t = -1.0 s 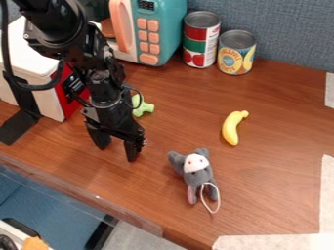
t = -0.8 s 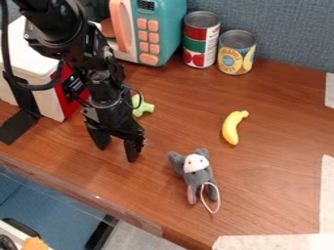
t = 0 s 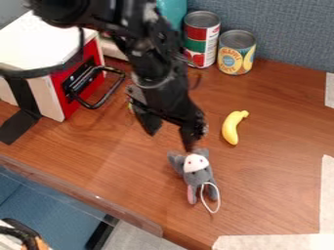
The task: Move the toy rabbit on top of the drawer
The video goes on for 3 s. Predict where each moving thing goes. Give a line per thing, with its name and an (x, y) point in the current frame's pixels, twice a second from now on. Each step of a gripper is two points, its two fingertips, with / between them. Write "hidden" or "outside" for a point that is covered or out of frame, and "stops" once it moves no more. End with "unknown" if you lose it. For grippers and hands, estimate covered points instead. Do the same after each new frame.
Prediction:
gray plush toy rabbit: (196, 174) (194, 174) (182, 169) (133, 83) (90, 26) (61, 29) (44, 30)
black robot gripper: (151, 135)/(189, 151) (169, 160)/(202, 177) (168, 163)/(192, 175) (119, 80)/(143, 88) (78, 26)/(100, 28) (48, 29)/(72, 31) (31, 31)/(55, 33)

